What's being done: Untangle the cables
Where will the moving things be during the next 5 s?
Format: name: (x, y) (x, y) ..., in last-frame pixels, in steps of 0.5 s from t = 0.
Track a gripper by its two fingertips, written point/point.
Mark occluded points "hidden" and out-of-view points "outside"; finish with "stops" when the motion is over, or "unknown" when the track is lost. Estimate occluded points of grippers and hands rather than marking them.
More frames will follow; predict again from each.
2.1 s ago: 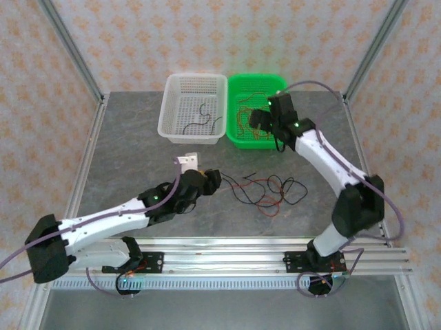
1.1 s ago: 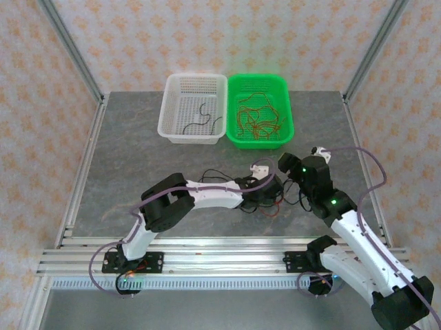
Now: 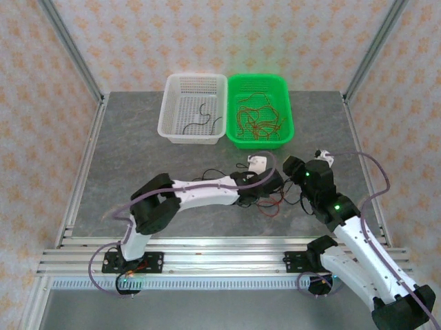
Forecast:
black cable: (243, 177) (241, 167) (231, 146) (221, 127) (215, 116) (211, 113) (202, 110) (190, 105) (172, 96) (170, 87) (173, 80)
long black cable: (256, 191) (256, 191) (255, 190) (254, 189) (253, 188) (253, 188) (252, 189) (250, 190) (248, 192) (247, 196) (246, 200)
robot's left gripper: (257, 180)/(257, 180) (253, 163)/(253, 163) (252, 133)/(252, 133) (232, 93)/(232, 93) (222, 69)/(222, 69) (218, 64)/(218, 64) (208, 64)/(208, 64) (181, 51)/(181, 51) (162, 42)/(162, 42) (147, 35)/(147, 35) (164, 29)/(164, 29)
robot's right gripper: (291, 159)/(304, 168) (286, 164)/(298, 171) (281, 170)/(292, 177) (279, 171)/(290, 177) (257, 181)/(268, 186) (236, 185)/(244, 188) (238, 190)/(243, 193) (240, 190)/(244, 193) (240, 195)/(241, 195) (240, 194)/(240, 194) (239, 201)/(239, 201)

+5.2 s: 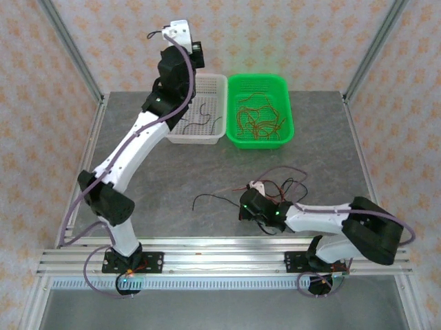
black cable: (174, 77) (186, 90) (193, 104) (196, 118) (192, 121) stops
robot's left gripper: (181, 34)/(181, 34) (197, 59)/(197, 59) (199, 87)/(199, 87) (201, 113)/(203, 113) (195, 115)/(207, 115) (205, 100)/(220, 102) (199, 135)/(213, 136) (205, 164)/(219, 165) (206, 181)/(219, 182) (208, 185)/(221, 186) (208, 185)/(221, 186)
robot's right gripper: (243, 206)/(243, 206) (248, 205)/(248, 205) (251, 201)/(252, 201) (254, 202)/(255, 202) (255, 200)/(259, 200) (268, 190)/(274, 192) (280, 187)/(286, 190) (278, 192)/(283, 194) (277, 190)/(281, 192) (276, 189)/(278, 190) (273, 187)/(273, 187)

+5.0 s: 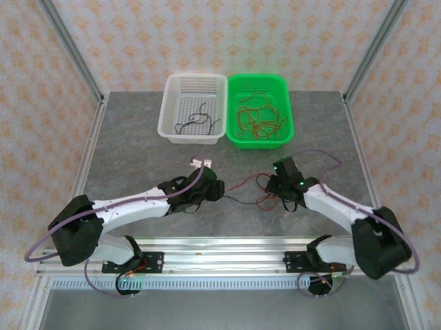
long black cable: (244, 195) (243, 178) (240, 166) (235, 163) (234, 165) (235, 167) (238, 165) (243, 137) (239, 114) (224, 101) (209, 89)
short black cable: hidden (270, 184) (254, 173) (243, 170) (241, 172) (240, 166) (234, 165) (229, 167) stops
red cable: (259, 190) (255, 170) (248, 169) (244, 171) stops
robot's left gripper: (208, 185)/(221, 185) (210, 183)/(223, 184) (203, 176)/(216, 178) (204, 165)/(219, 170) (228, 166)/(241, 173) (232, 159)/(242, 163) (216, 163)/(216, 163) (199, 179)/(205, 179) (185, 177)/(197, 177) (176, 180)/(188, 179) (174, 182)/(186, 181)
robot's right gripper: (273, 186)/(273, 186) (269, 163)/(269, 163) (262, 149)/(262, 149) (253, 145)/(253, 145) (250, 147)/(250, 147) (253, 149)/(253, 149) (259, 143)/(259, 143) (263, 124)/(263, 124) (262, 80)/(262, 80) (240, 50)/(240, 50) (221, 51)/(221, 51)

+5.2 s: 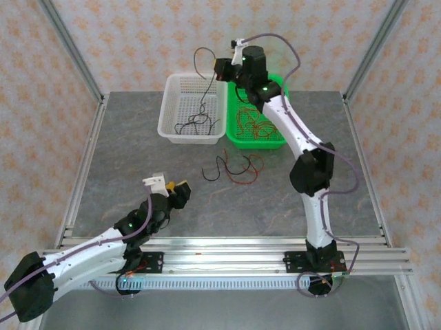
long black cable: (205, 85) (193, 111) (193, 120) stops
short black cable: (227, 168) (227, 168) (227, 168) (227, 168) (227, 168) (227, 168) (226, 167) (225, 165) (224, 161) (218, 151) (211, 146)
red cable: (244, 170) (244, 170) (244, 170) (244, 170) (244, 170) (244, 170) (244, 170) (244, 170) (243, 170) (236, 170) (217, 169)
robot's left gripper: (173, 183)/(186, 181) (173, 183)/(185, 182) (173, 180)/(186, 178) (177, 179)/(190, 177) (187, 179)/(201, 179) (206, 173)/(221, 175) (211, 164)/(223, 165) (215, 163)/(215, 163) (224, 160)/(224, 160) (220, 133)/(220, 133) (216, 130)/(216, 130)
robot's right gripper: (215, 63)/(215, 63) (205, 98)/(205, 98) (208, 113)/(208, 113) (206, 114)/(215, 110) (219, 103)/(232, 102) (237, 134)/(249, 134) (252, 149)/(264, 150) (250, 162)/(260, 165) (247, 163)/(256, 168) (250, 168)/(258, 172) (242, 166)/(251, 169)

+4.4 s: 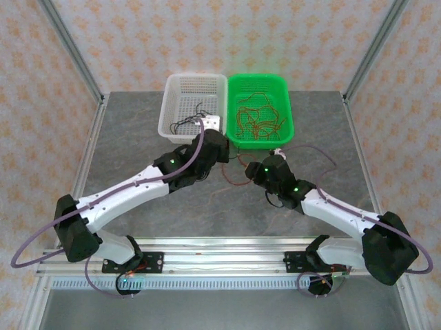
short black cable: (219, 152) (213, 147) (210, 145) (209, 142) (208, 135) (208, 126) (207, 118) stops
red cable: (240, 170) (221, 169) (216, 169) stops
robot's left gripper: (221, 137)/(221, 137) (217, 130)/(217, 130) (214, 130)/(214, 130) (214, 128)/(214, 128) (202, 110)/(202, 110) (195, 97)/(195, 97) (196, 110)/(196, 110) (195, 117)/(203, 117) (193, 113)/(211, 113) (177, 95)/(204, 94) (163, 123)/(189, 120)
robot's right gripper: (249, 168)/(258, 172) (247, 167)/(256, 172) (229, 164)/(240, 159) (221, 162)/(229, 155) (234, 177)/(243, 172) (245, 177)/(255, 173) (254, 181)/(264, 178) (257, 182)/(267, 181) (259, 185)/(269, 185) (251, 179)/(262, 181) (229, 174)/(240, 175)

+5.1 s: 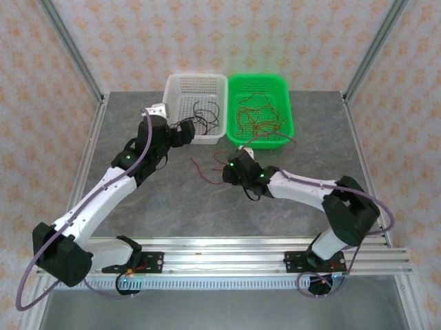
red cable: (216, 169) (216, 169) (216, 169) (218, 167) (220, 161) (232, 139) (243, 118) (254, 96) (254, 107) (255, 111) (255, 112)
robot's left gripper: (162, 126)/(187, 122) (157, 132)/(182, 127) (156, 134)/(181, 129) (152, 139)/(177, 133) (150, 145)/(174, 138) (151, 149)/(174, 141) (152, 154)/(174, 145) stops
robot's right gripper: (227, 172)/(238, 173) (228, 167)/(238, 167) (230, 162)/(237, 163) (235, 162)/(235, 162) (235, 151)/(235, 151) (230, 128)/(230, 128) (256, 88)/(256, 88) (272, 78)/(272, 78) (268, 104)/(268, 104) (263, 120)/(266, 120) (260, 122)/(270, 124)

